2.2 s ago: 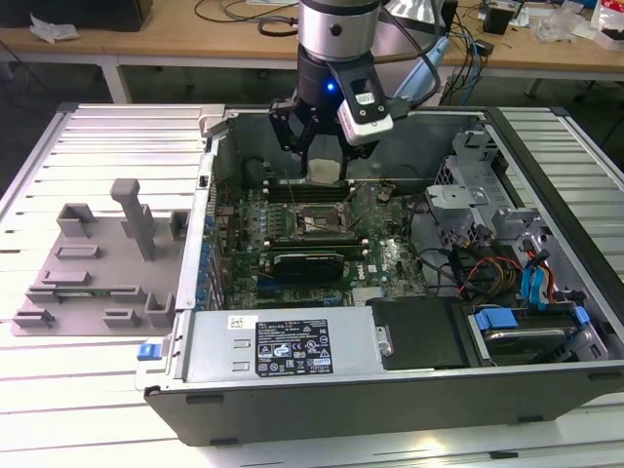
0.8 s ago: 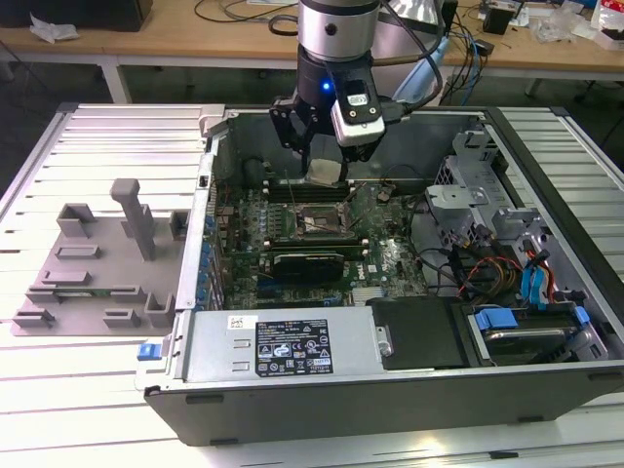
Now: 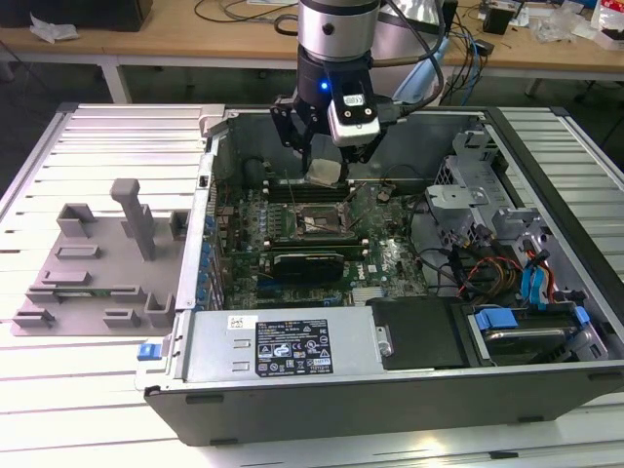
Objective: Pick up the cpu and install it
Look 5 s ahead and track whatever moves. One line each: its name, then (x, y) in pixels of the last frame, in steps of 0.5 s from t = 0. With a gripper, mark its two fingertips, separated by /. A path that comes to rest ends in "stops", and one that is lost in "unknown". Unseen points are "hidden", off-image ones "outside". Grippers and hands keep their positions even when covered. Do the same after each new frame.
gripper: (341, 181)/(309, 174) (341, 182)/(310, 174) (341, 183)/(311, 173) (341, 185)/(313, 172) (340, 186)/(314, 172) (340, 187)/(315, 172) (340, 188)/(317, 172) (339, 190)/(318, 172) (338, 191)/(320, 172) (335, 193)/(323, 172) (333, 194)/(325, 172)

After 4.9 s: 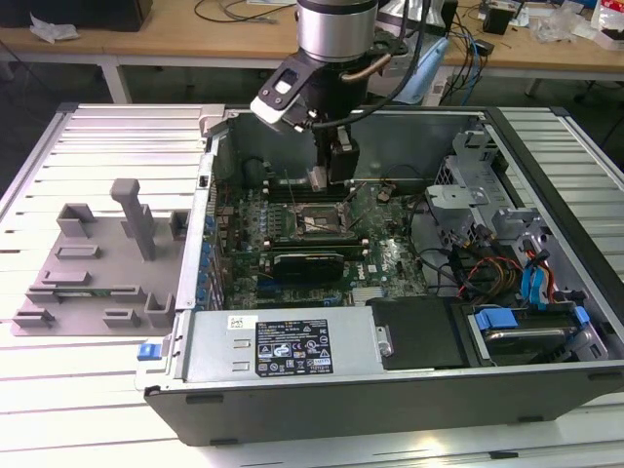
square silver CPU: (324, 178) (324, 181) (324, 183) (324, 186) (324, 188) (323, 191) (322, 194) (322, 197) (322, 198) (322, 200) (322, 205)
gripper: (334, 194)/(325, 172) (331, 195)/(327, 173) (331, 195)/(327, 173) (332, 197)/(328, 175) (332, 201)/(326, 179) (331, 206)/(326, 184) (329, 210)/(324, 188) (328, 214)/(323, 192) (327, 213)/(322, 192) (324, 221)/(319, 200) (327, 224)/(322, 203)

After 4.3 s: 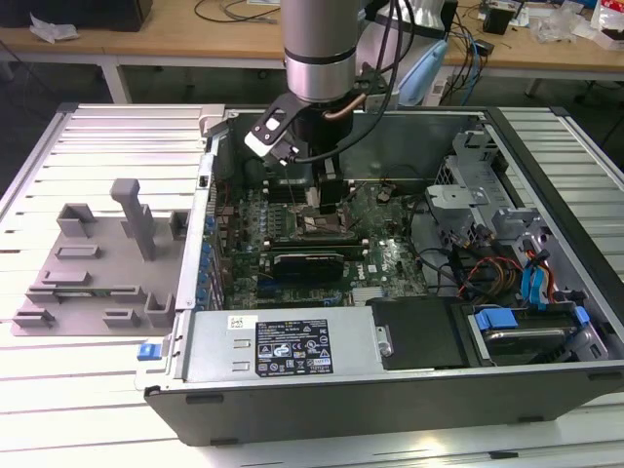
square silver CPU: (322, 198) (322, 203) (322, 208) (322, 211) (321, 213) stops
gripper: (327, 214)/(322, 193) (325, 223)/(320, 202) (327, 226)/(323, 205) (326, 227)/(322, 206) (326, 227)/(321, 207) (325, 228)/(321, 207) (324, 230)/(321, 210) stops

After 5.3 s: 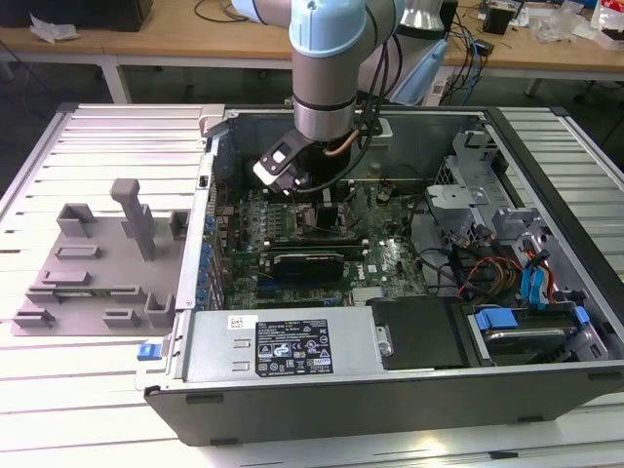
gripper: (323, 234)/(320, 213) (323, 235)/(319, 211) (324, 235)/(320, 212) (325, 235)/(322, 211) (325, 231)/(322, 208) (325, 231)/(322, 207) (325, 230)/(322, 206) (325, 226)/(323, 212) stops

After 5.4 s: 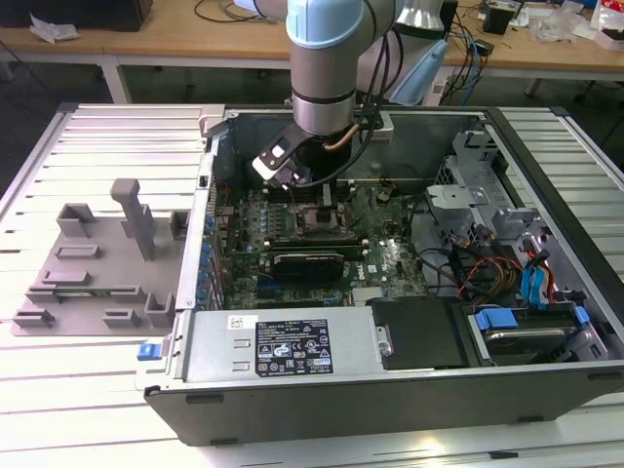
gripper: (324, 221)/(324, 221) (324, 221)/(324, 221) (324, 216)/(324, 216) (325, 209)/(325, 208) (320, 209)/(320, 209) (321, 202)/(321, 202) (321, 201)/(321, 201) (321, 201)/(321, 201) (321, 201)/(321, 200) (322, 198)/(322, 198) (322, 193)/(322, 193)

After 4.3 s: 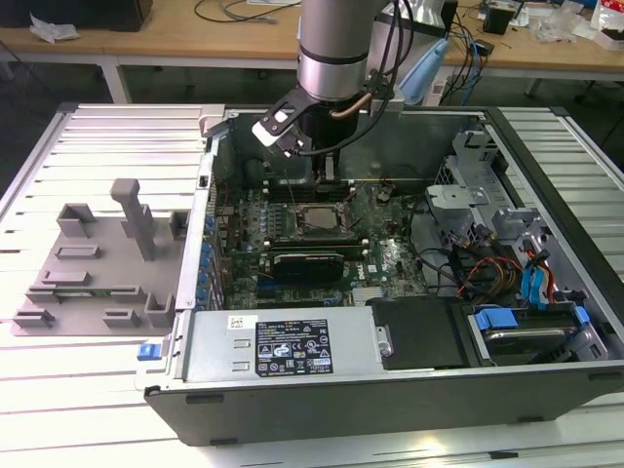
gripper: (321, 200)/(321, 199) (322, 196)/(322, 195) (322, 189)/(322, 189) (323, 182)/(323, 182) (323, 181)/(323, 181) (327, 181)/(327, 181) (335, 181)/(335, 181) (343, 181)/(343, 181) (352, 181)/(352, 181) (360, 181)/(360, 180) (370, 181)/(369, 180)

